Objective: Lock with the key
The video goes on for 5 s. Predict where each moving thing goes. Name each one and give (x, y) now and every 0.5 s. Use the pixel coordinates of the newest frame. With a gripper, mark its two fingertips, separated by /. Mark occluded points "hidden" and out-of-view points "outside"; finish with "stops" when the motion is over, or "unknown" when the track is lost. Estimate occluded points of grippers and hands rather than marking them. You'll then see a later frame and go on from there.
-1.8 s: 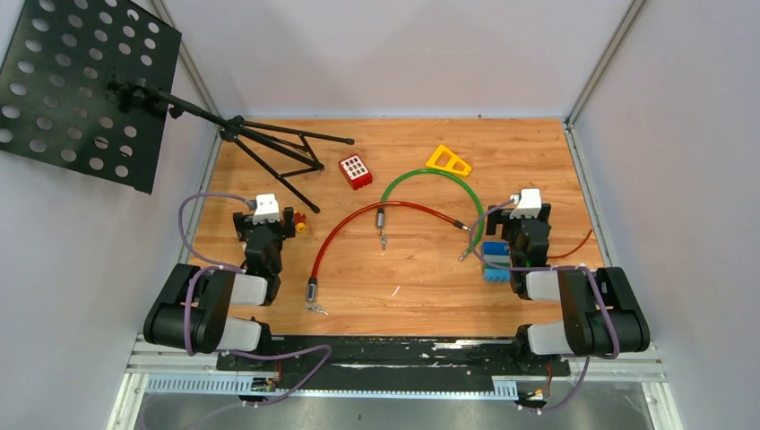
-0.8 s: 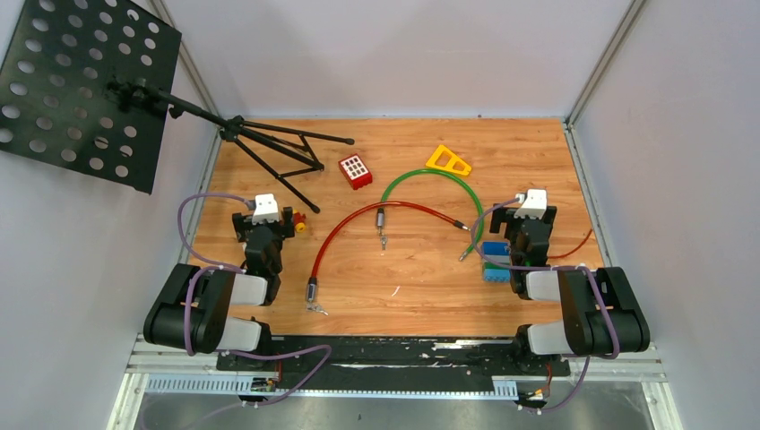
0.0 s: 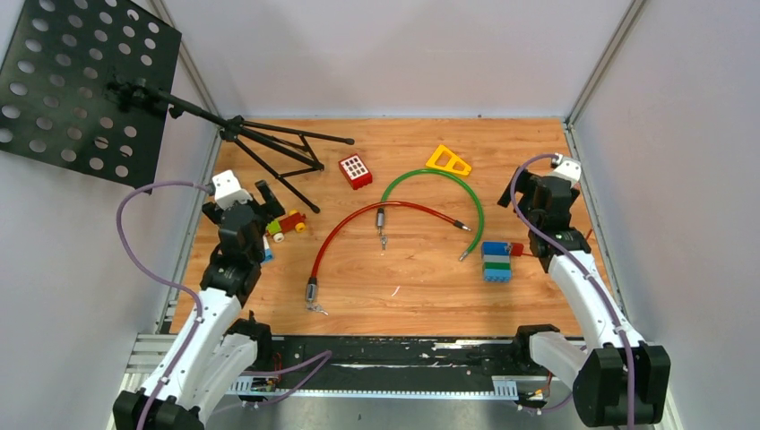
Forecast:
red cable lock: (368, 233) (368, 233) (368, 233) (368, 233) (369, 232) (374, 234) (382, 238) (385, 238) (387, 238) stops
small silver keys: (317, 310) (317, 310) (317, 310) (317, 310) (322, 311) (333, 318) (340, 323) (341, 322) (343, 321) (349, 316) (351, 310)
robot's left gripper: (236, 205)/(269, 191) (282, 216)/(314, 212) (309, 228)/(339, 231) (319, 231)/(341, 235) (334, 235)/(336, 235) (342, 243)/(342, 243) (360, 238)/(360, 238) (367, 247)/(367, 247) (363, 246)/(363, 246) (349, 238)/(368, 252) (348, 247)/(366, 259)
robot's right gripper: (507, 190)/(542, 203) (477, 212)/(506, 222) (422, 226)/(445, 234) (405, 216)/(424, 228) (400, 218)/(420, 230) (402, 215)/(421, 228) (405, 217)/(418, 238) (394, 212)/(403, 233) (382, 217)/(384, 221) (391, 209)/(392, 212) (397, 210)/(397, 213)

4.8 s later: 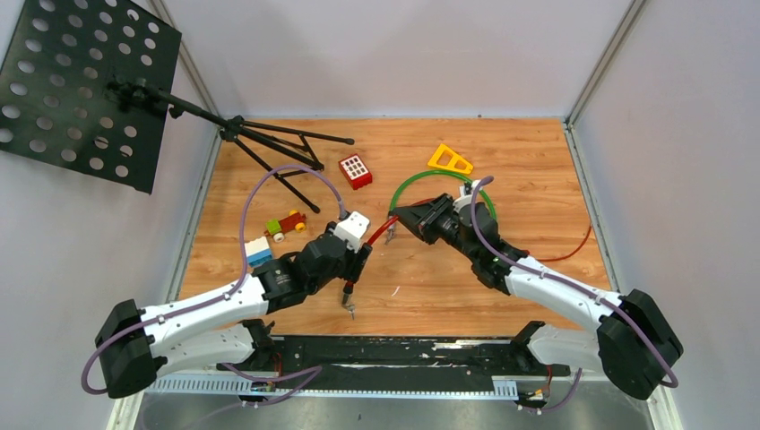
red cable lock: (391, 236) (391, 236) (391, 236) (391, 236) (391, 236) (395, 227) (398, 215) (395, 219) stops
small silver keys: (350, 310) (351, 311) (352, 311) (352, 310) (352, 306) (350, 295) (341, 266) (335, 252) (333, 244) (337, 247) (347, 253)
robot's left gripper: (347, 245)/(366, 257) (350, 250)/(367, 261) (350, 257)/(366, 268) (352, 262)/(366, 272) (360, 268)/(360, 268) (364, 262)/(364, 262) (348, 235)/(348, 235) (340, 217)/(341, 218) (341, 205)/(342, 206) (341, 206)/(341, 206) (345, 225)/(345, 225)
robot's right gripper: (396, 209)/(397, 212) (397, 210)/(398, 212) (398, 211)/(399, 213) (399, 210)/(400, 213) (401, 210)/(402, 213) (407, 208)/(408, 210) (409, 192)/(414, 198) (420, 209)/(433, 199) (420, 242)/(437, 225) (435, 233)/(440, 229) (438, 212)/(442, 210)

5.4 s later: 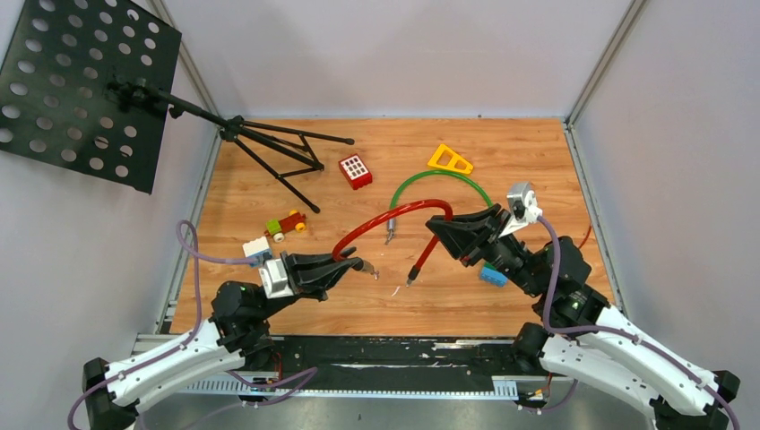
red cable lock: (395, 235) (393, 243) (396, 249) (395, 254) (391, 254) (386, 253) (389, 249) stops
small silver keys: (374, 273) (376, 281) (376, 287) (375, 292) (376, 296) (376, 298) (371, 293) stops
robot's left gripper: (359, 254)/(360, 254) (362, 272)/(362, 272) (364, 284)/(364, 284) (365, 296)/(365, 297) (367, 298)/(367, 298) (367, 300)/(367, 300) (362, 291)/(362, 292) (365, 286)/(365, 287) stops
robot's right gripper: (429, 219)/(431, 216) (419, 217)/(421, 214) (421, 215)/(424, 212) (419, 221)/(421, 218) (411, 212)/(412, 210) (404, 210)/(405, 208) (410, 212)/(411, 210) stops

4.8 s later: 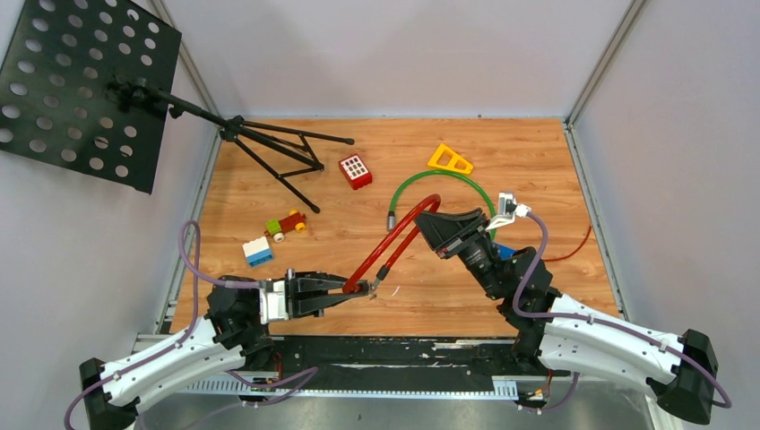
red cable lock: (393, 246) (391, 246) (391, 245) (397, 236) (403, 229) (406, 227) (398, 220) (394, 208) (396, 203) (392, 197) (378, 195)
small silver keys: (373, 293) (373, 290) (373, 290) (367, 280) (347, 262) (333, 246) (327, 241) (325, 236) (327, 234) (336, 244) (348, 258)
robot's left gripper: (368, 290)/(368, 290) (369, 290)/(369, 290) (370, 288)/(370, 288) (367, 274)/(367, 274) (362, 241)/(363, 241) (350, 220)/(351, 220) (345, 205)/(346, 205) (342, 195)/(342, 195) (342, 192)/(343, 193) (335, 190)/(336, 191) (327, 210)/(328, 210)
robot's right gripper: (413, 209)/(414, 208) (410, 211)/(412, 210) (408, 212)/(409, 211) (412, 213)/(413, 212) (441, 205)/(453, 208) (442, 217)/(466, 211) (440, 230)/(466, 221) (433, 237)/(458, 230) (443, 231)/(455, 229) (447, 216)/(452, 215) (433, 198)/(436, 199)

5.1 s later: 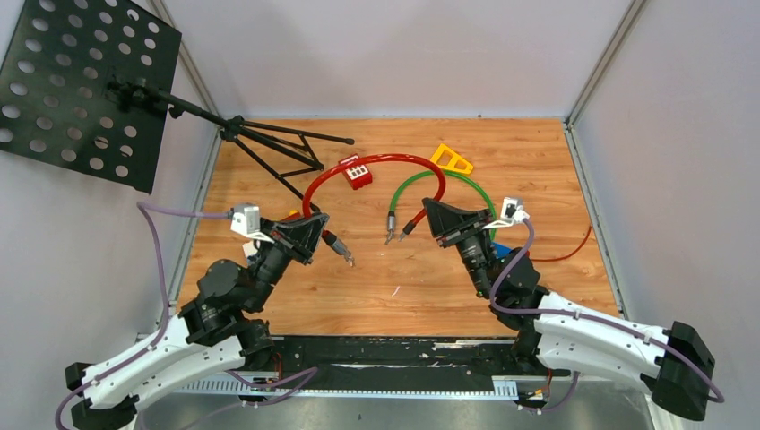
red cable lock: (372, 197) (346, 200) (331, 203) (320, 210) (316, 218) (322, 219) (335, 215) (340, 215) (340, 218) (338, 211) (334, 212)
small silver keys: (350, 261) (357, 255) (360, 256) (362, 259) (361, 265) (356, 268) (352, 275) (354, 275) (349, 279) (358, 270) (364, 266)
robot's right gripper: (426, 198)/(429, 198) (386, 202)/(390, 200) (371, 202)/(375, 198) (360, 207)/(364, 203) (355, 214)/(359, 210) (360, 219)/(364, 215) (372, 218)/(376, 215) (374, 227)/(378, 224) (372, 234)/(375, 231) (368, 238)/(375, 233) (368, 244)/(383, 233)

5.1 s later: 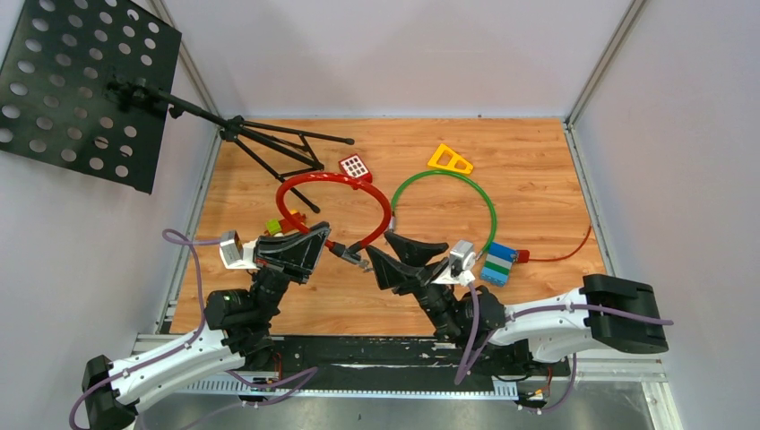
robot's right gripper: (369, 244)/(384, 232) (363, 262)/(380, 241) (359, 270)/(377, 247) (365, 279)/(378, 255) (358, 273)/(367, 257) (349, 270)/(359, 256) (351, 267)/(361, 254) (351, 267)/(359, 257) stops

